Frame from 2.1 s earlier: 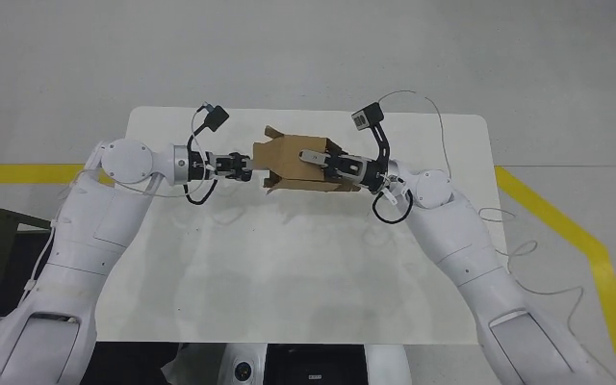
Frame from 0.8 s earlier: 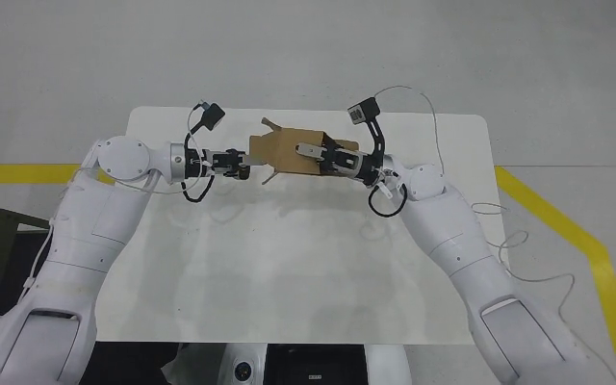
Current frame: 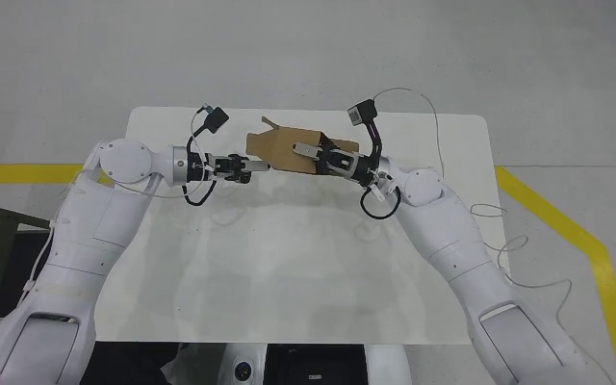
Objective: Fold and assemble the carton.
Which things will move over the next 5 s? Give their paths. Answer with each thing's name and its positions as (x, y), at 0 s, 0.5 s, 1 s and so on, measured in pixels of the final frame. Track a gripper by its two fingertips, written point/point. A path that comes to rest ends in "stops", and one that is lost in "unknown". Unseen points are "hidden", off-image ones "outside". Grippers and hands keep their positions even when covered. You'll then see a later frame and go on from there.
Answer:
brown cardboard carton: (297, 152) (291, 155) (305, 163) (300, 171) (293, 179) (289, 178) (305, 170) (303, 169) (299, 169) (294, 170) (289, 170)
robot's left gripper: (251, 172)/(269, 166) (253, 173)/(271, 168) (246, 167)/(262, 157) (243, 167)/(261, 153) (250, 174)/(268, 165) (251, 175)/(269, 167) (244, 165)/(257, 151) (243, 166)/(259, 156) (242, 169)/(263, 162) (246, 173)/(266, 166) (251, 177)/(269, 171)
robot's right gripper: (293, 146)/(293, 146) (287, 149)/(287, 149) (300, 158)/(300, 158) (291, 180)/(291, 180) (288, 174)/(288, 174) (284, 174)/(284, 174) (300, 165)/(300, 165) (299, 164)/(299, 164) (292, 165)/(292, 165) (284, 165)/(284, 165) (281, 164)/(281, 164)

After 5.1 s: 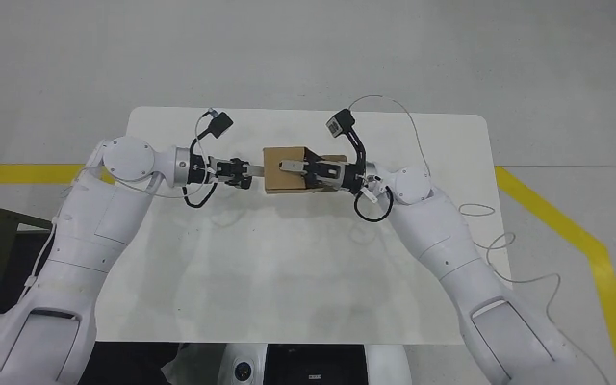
brown cardboard carton: (288, 170) (285, 172) (286, 170) (287, 168) (287, 168) (287, 168) (286, 167) (286, 169) (293, 176) (295, 190) (295, 193)
robot's left gripper: (252, 178)/(270, 172) (253, 178)/(272, 172) (254, 181)/(269, 170) (258, 181)/(271, 168) (260, 182)/(273, 169) (258, 182)/(271, 168) (259, 182)/(270, 164) (262, 183)/(273, 164) (249, 162)/(260, 150) (234, 133)/(253, 145) (233, 133)/(254, 150)
robot's right gripper: (279, 165)/(279, 165) (277, 166)/(277, 166) (281, 162)/(281, 162) (281, 161)/(281, 161) (281, 161)/(281, 161) (282, 161)/(282, 161) (281, 159)/(281, 160) (280, 160)/(280, 160) (286, 170)/(286, 170) (288, 182)/(288, 183) (288, 180)/(295, 192)

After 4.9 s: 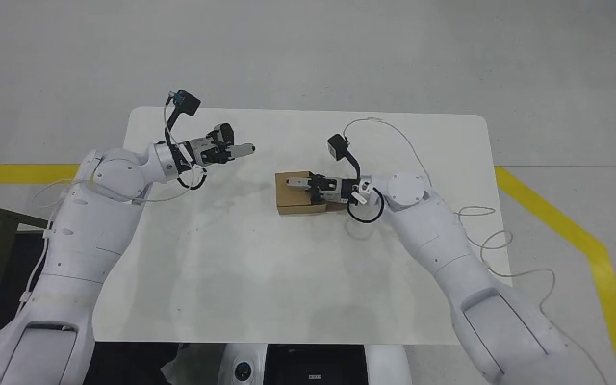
robot's left gripper: (233, 133)/(254, 150) (238, 142)/(260, 176) (256, 150)/(272, 203) (262, 165)/(268, 222) (271, 165)/(275, 221) (282, 167)/(287, 221) stops
robot's right gripper: (288, 180)/(295, 192) (294, 181)/(301, 192) (303, 183)/(311, 193) (314, 185)/(322, 195) (324, 202)/(324, 202) (327, 214)/(327, 214) (318, 205)/(318, 205) (308, 201)/(308, 202) (313, 206)/(313, 206) (313, 215)/(313, 215) (309, 207)/(309, 207)

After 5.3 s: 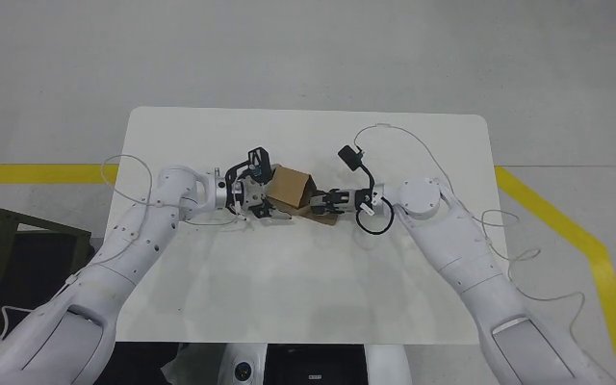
robot's right gripper: (308, 202)/(308, 202) (309, 198)/(309, 198) (317, 201)/(318, 201) (315, 209)/(316, 209) (312, 210)/(312, 210) (304, 199)/(305, 199) (297, 197)/(297, 197) (294, 196)/(295, 197) (313, 195)/(314, 195) stops

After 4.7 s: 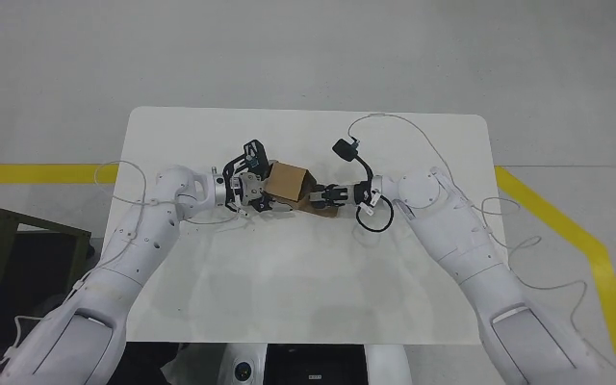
brown cardboard carton: (290, 187) (291, 186) (291, 185) (289, 186) (287, 184) (287, 182) (288, 180) (288, 178) stops
robot's left gripper: (277, 165)/(291, 211) (275, 163)/(289, 209) (276, 163)/(291, 209) (277, 162)/(293, 208) (277, 163)/(293, 208) (275, 160)/(292, 205) (272, 157)/(291, 199) stops
robot's right gripper: (308, 197)/(308, 197) (317, 190)/(317, 190) (318, 181)/(318, 181) (303, 188)/(304, 188) (296, 187)/(296, 187) (311, 174)/(316, 176) (331, 186)/(342, 191) (332, 195)/(342, 200) (320, 189)/(330, 195) (305, 181)/(314, 187) (296, 178)/(307, 184)

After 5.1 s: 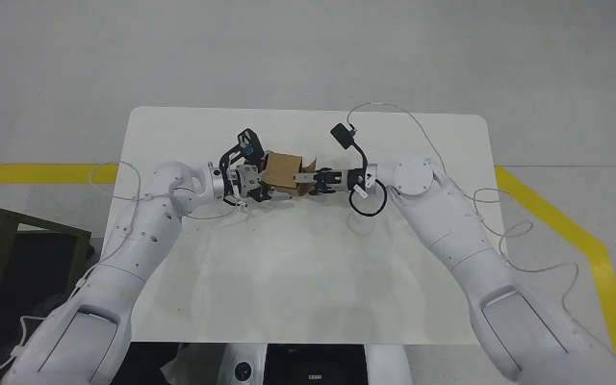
robot's right gripper: (294, 177)/(307, 184) (294, 169)/(311, 178) (307, 167)/(328, 180) (307, 168)/(324, 179) (297, 167)/(309, 179) (295, 169)/(301, 177) (298, 175)/(302, 181) (299, 178)/(304, 183) (297, 177)/(301, 180) (293, 175)/(301, 179) (301, 170)/(307, 175)

